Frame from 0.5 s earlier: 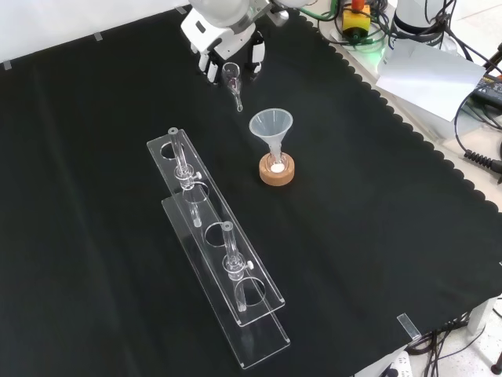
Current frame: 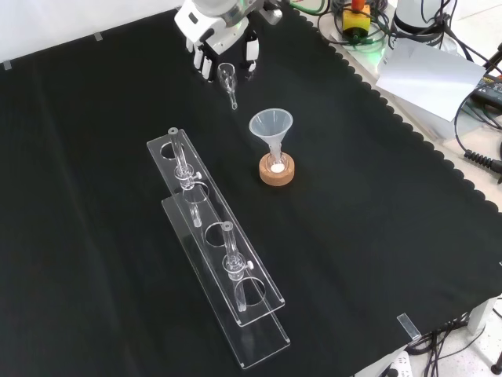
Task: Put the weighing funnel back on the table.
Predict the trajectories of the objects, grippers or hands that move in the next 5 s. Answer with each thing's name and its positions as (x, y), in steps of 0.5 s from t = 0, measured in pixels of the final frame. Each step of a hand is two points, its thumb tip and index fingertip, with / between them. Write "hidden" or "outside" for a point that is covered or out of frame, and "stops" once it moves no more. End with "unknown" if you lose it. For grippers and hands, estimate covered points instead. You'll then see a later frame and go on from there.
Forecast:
glass weighing funnel: (229, 82) (221, 97) (213, 112) (212, 127) (213, 139) (211, 145) (207, 151) (206, 153) stops
white and black robot hand: (247, 76)/(212, 81) (239, 91)/(204, 96) (231, 105)/(197, 110) (228, 120)/(195, 126) (229, 132)/(197, 138) (227, 139)/(195, 145) (223, 146)/(191, 151) (221, 148)/(189, 153) (221, 147)/(188, 151) (221, 144)/(184, 141) (224, 137)/(180, 136)

